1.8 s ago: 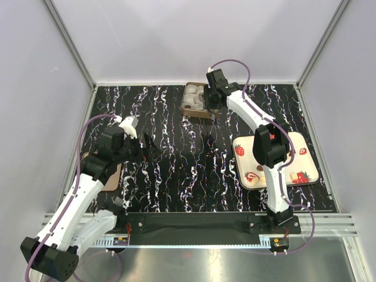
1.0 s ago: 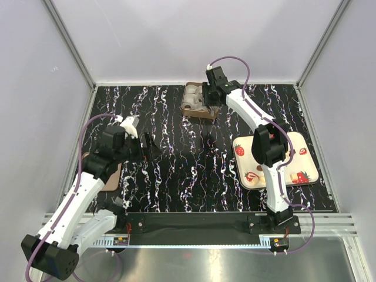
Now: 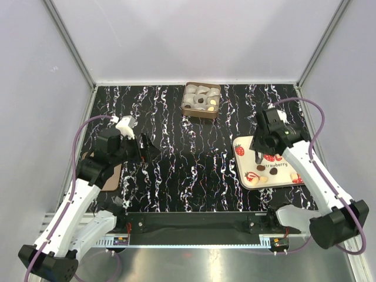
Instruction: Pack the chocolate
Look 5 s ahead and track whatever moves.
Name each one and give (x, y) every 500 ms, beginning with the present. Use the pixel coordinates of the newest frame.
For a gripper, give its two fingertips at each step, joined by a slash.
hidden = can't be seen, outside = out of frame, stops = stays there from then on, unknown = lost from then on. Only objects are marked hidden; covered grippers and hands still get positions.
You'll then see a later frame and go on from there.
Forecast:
metal tongs: (259, 150) (261, 168) (262, 173) (262, 174) (262, 175) (260, 166) (228, 124) (203, 105) (194, 107) stops
robot's right gripper: (253, 148)/(263, 151) (255, 168)/(264, 173) (255, 172)/(264, 177) (254, 174)/(262, 179) (254, 174)/(261, 178) (254, 167)/(259, 169) (226, 114)/(231, 115) (196, 108)/(201, 109) (191, 108)/(196, 108) (191, 109)/(196, 109) (191, 105)/(197, 105)

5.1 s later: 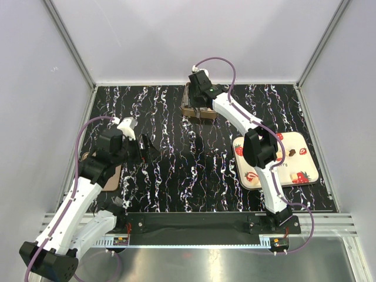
metal tongs: (194, 105) (197, 101) (241, 131) (265, 146) (274, 151) (274, 154) (274, 154) (274, 146) (243, 109) (220, 98) (215, 100)
robot's left gripper: (141, 153)/(159, 153) (140, 152)/(159, 151) (140, 151)/(158, 151) (141, 152)/(159, 152) (141, 152)/(159, 152) (141, 153)/(159, 152) (141, 153)/(159, 152) (146, 151)/(163, 151) (151, 152)/(167, 151) stops
robot's right gripper: (191, 105)/(197, 105) (195, 101)/(201, 100) (236, 128)/(245, 129) (267, 151)/(276, 155) (268, 148)/(277, 153) (267, 153)/(276, 158) (266, 153)/(274, 158) (266, 151)/(271, 154) (233, 107)/(238, 108) (216, 99)/(220, 100) (214, 100)/(218, 101)

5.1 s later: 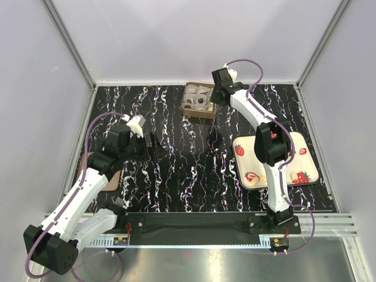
metal tongs: (214, 101) (214, 101) (214, 101) (214, 100) (231, 109) (268, 149) (277, 155) (277, 158) (275, 160) (272, 158) (268, 145)
robot's right gripper: (213, 101)/(217, 102) (212, 100)/(216, 101) (212, 100)/(217, 101) (212, 99)/(218, 100) (225, 107)/(231, 109) (261, 147)/(269, 150) (270, 154)/(279, 160) (270, 157)/(279, 163) (269, 161)/(277, 167) (268, 160)/(274, 165) (263, 146)/(269, 150)

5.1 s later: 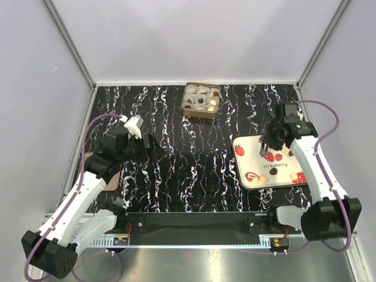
metal tongs: (267, 143) (229, 112) (204, 95) (205, 96) (206, 97) (206, 99) (225, 105) (257, 131) (284, 154) stops
robot's right gripper: (261, 141)/(266, 145) (218, 100)/(223, 101) (202, 96)/(207, 96) (203, 98)/(208, 98) (204, 101)/(210, 101) (204, 100)/(211, 100) (218, 100)/(227, 100) (259, 141)/(268, 145) (278, 154)/(287, 160) (276, 156)/(284, 162) (275, 155)/(283, 161)

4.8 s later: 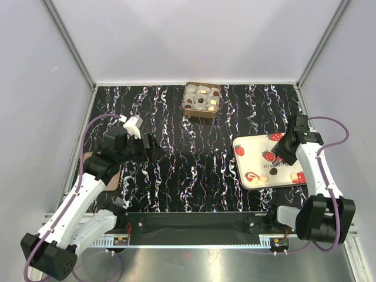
metal tongs: (282, 155) (280, 156) (278, 154) (271, 142) (259, 127) (207, 94) (197, 97) (198, 101) (198, 102) (206, 106) (216, 113)
white chocolate: hidden hidden hidden hidden hidden (203, 81) (191, 84) (191, 89) stops
robot's right gripper: (275, 155)/(283, 161) (275, 155)/(283, 160) (272, 155)/(280, 160) (273, 155)/(279, 160) (256, 126)/(261, 130) (204, 97)/(210, 97) (196, 100)/(201, 99) (197, 103)/(202, 102) (196, 103)/(202, 102) (196, 100)/(203, 98) (202, 102)/(210, 101)

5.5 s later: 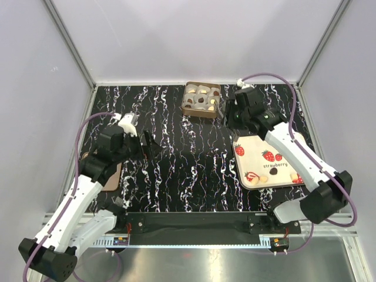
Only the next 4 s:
metal tongs: (227, 120) (218, 142) (208, 163) (204, 173) stops
rose-gold tin lid: (101, 172) (101, 172) (101, 172) (101, 172) (101, 172) (101, 172) (101, 172) (102, 171) (109, 171)
robot's left gripper: (143, 148)/(161, 148) (139, 145)/(157, 144) (139, 147)/(157, 144) (140, 147)/(158, 144) (140, 147)/(159, 144) (135, 142)/(154, 137) (116, 153)/(132, 149) (119, 163)/(131, 162) (128, 164)/(132, 164)
robot's right gripper: (222, 123)/(231, 123) (215, 153)/(223, 154) (201, 169)/(212, 169) (199, 172)/(212, 172) (196, 172)/(214, 172) (197, 164)/(217, 163) (207, 161)/(226, 160) (211, 162)/(230, 161) (211, 163)/(230, 161)

